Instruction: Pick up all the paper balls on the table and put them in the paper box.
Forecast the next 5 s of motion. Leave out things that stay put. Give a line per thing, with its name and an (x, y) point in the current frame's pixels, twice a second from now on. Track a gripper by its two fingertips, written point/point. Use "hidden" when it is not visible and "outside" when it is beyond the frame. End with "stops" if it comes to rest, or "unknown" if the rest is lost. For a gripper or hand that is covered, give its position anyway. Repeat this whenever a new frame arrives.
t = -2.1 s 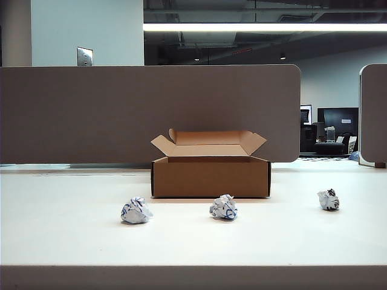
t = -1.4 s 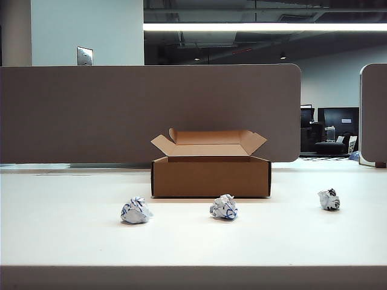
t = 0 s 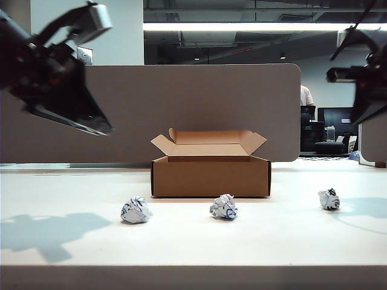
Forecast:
paper ball with blue markings: (136, 211) (136, 211) (136, 211) (136, 211) (136, 211) (136, 211) (135, 211) (135, 212) (133, 211) (131, 209) (128, 208)
robot's left gripper: (101, 131)/(110, 131) (117, 172)/(131, 174) (122, 176)/(136, 178) (125, 193)/(141, 197) (134, 190)/(150, 193) (133, 204)/(149, 206) (128, 211)/(145, 214) (127, 212)/(143, 215) (133, 204)/(149, 207) (128, 207)/(144, 212) (129, 207)/(140, 211)
robot's right gripper: (351, 122)/(355, 122) (316, 134)/(359, 134) (316, 159)/(360, 161) (308, 168)/(352, 170) (307, 167)/(351, 170) (300, 197)/(344, 201) (304, 206)/(346, 206) (313, 208)/(348, 208) (318, 209)/(347, 209) (324, 210)/(345, 209) (328, 209)/(341, 209)

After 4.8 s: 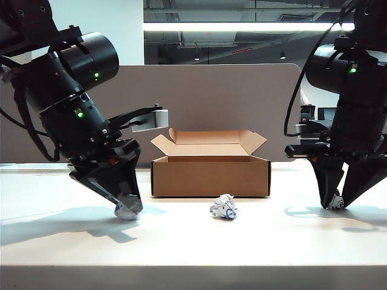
paper ball with blue markings: (128, 208) (129, 204) (154, 155) hidden hidden hidden hidden hidden hidden hidden hidden
paper ball with black markings: (334, 200) (334, 198) (321, 169) hidden hidden hidden hidden hidden hidden hidden hidden
robot's left gripper: (128, 207)/(141, 212) (129, 208)/(140, 211) (154, 153)/(166, 154) (185, 116)/(197, 115) (182, 116)/(200, 113) (173, 102)/(190, 100) (192, 91)/(209, 80) (205, 138)/(226, 138) (210, 177)/(234, 178) (217, 190)/(242, 192) (211, 207)/(239, 214)
robot's right gripper: (325, 210)/(344, 209) (329, 209)/(341, 209) (310, 176)/(321, 176) (234, 107)/(242, 109) (226, 122)/(239, 124) (243, 110)/(257, 110) (281, 92)/(296, 91) (317, 81)/(333, 79) (322, 75)/(338, 73) stops

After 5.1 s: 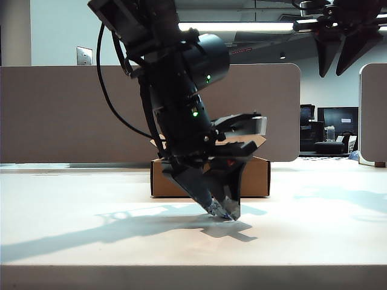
paper ball with blue markings: (224, 207) (222, 206) (224, 188) (200, 167) hidden hidden hidden hidden hidden hidden hidden
robot's left gripper: (212, 210)/(238, 217) (216, 210)/(235, 215) (223, 191)/(236, 193) (214, 106)/(226, 107) (186, 116)/(205, 112) (164, 32)/(165, 31) outside outside outside/(2, 57) outside outside
robot's right gripper: (322, 75)/(337, 73) (323, 75)/(337, 73) (324, 75)/(336, 73) (324, 75)/(336, 73) (321, 75)/(334, 74) (338, 10)/(339, 10) outside outside outside outside outside

